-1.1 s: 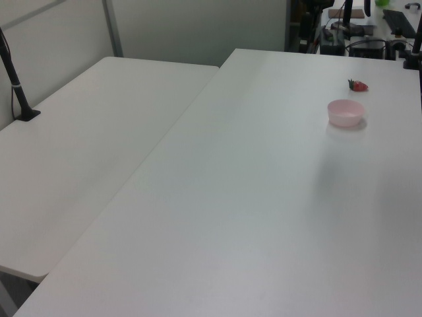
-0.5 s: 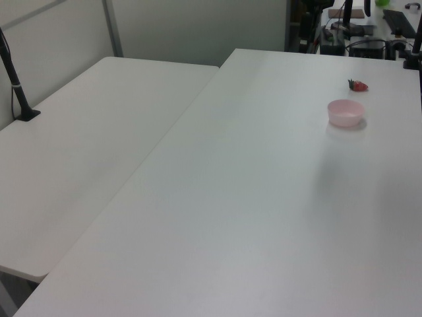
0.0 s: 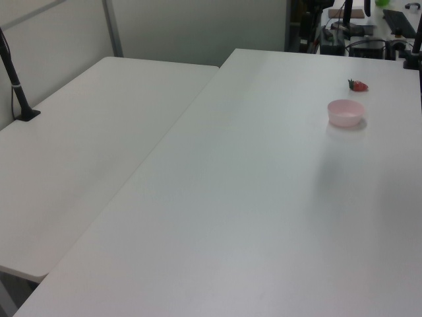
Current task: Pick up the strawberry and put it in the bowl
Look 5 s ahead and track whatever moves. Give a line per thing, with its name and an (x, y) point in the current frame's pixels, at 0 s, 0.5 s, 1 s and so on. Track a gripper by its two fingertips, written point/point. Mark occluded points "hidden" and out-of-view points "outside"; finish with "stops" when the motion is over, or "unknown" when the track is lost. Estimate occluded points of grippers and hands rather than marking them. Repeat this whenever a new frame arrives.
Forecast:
red strawberry: (358, 86) (358, 86) (358, 86) (358, 86) (358, 86) (355, 86) (349, 84) (340, 85) (337, 102) (346, 110) (347, 111)
gripper: (310, 43)/(304, 53) (330, 33)/(330, 46) (351, 51)/(347, 65) (366, 66)/(361, 78) (365, 81)/(361, 93) (354, 84)/(351, 89) (350, 83)/(347, 88) (342, 81)/(339, 85) (337, 103)/(333, 108) (348, 108)/(344, 117) (344, 72)/(334, 85)

